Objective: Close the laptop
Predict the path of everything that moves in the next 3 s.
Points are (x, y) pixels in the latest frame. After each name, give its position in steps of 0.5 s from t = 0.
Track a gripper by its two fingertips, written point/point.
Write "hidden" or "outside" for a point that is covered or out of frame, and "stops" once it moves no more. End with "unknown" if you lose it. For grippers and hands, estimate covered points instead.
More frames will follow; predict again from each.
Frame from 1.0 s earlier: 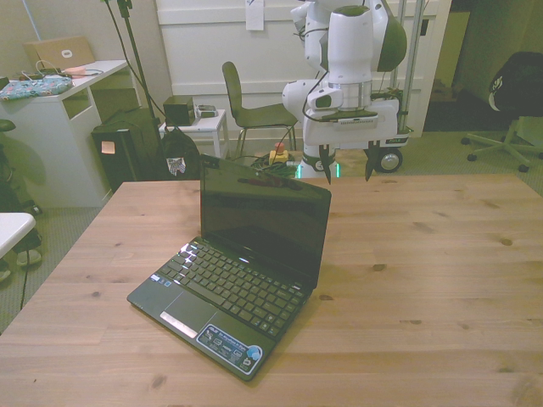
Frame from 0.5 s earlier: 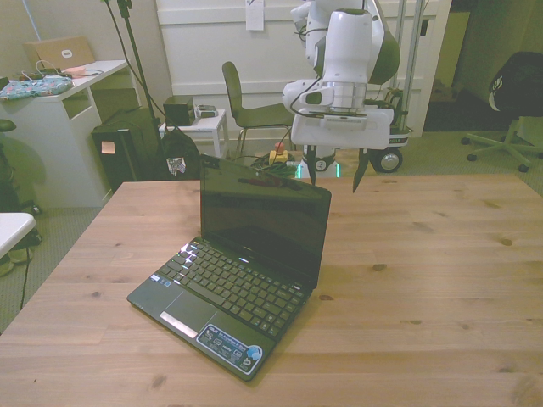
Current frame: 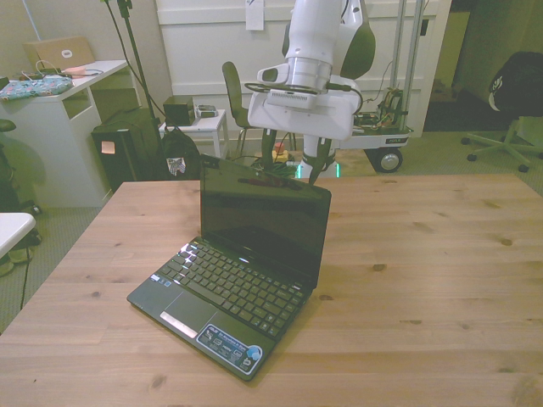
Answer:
black laptop: (237, 268) (237, 268) (237, 268) (235, 272) (231, 281) (227, 291) (224, 297)
gripper: (269, 177)/(306, 185) (260, 181)/(295, 191) (259, 182)/(281, 188) (257, 178)/(267, 181) (236, 176)/(237, 177) (202, 200)/(202, 200) (173, 229)/(173, 229)

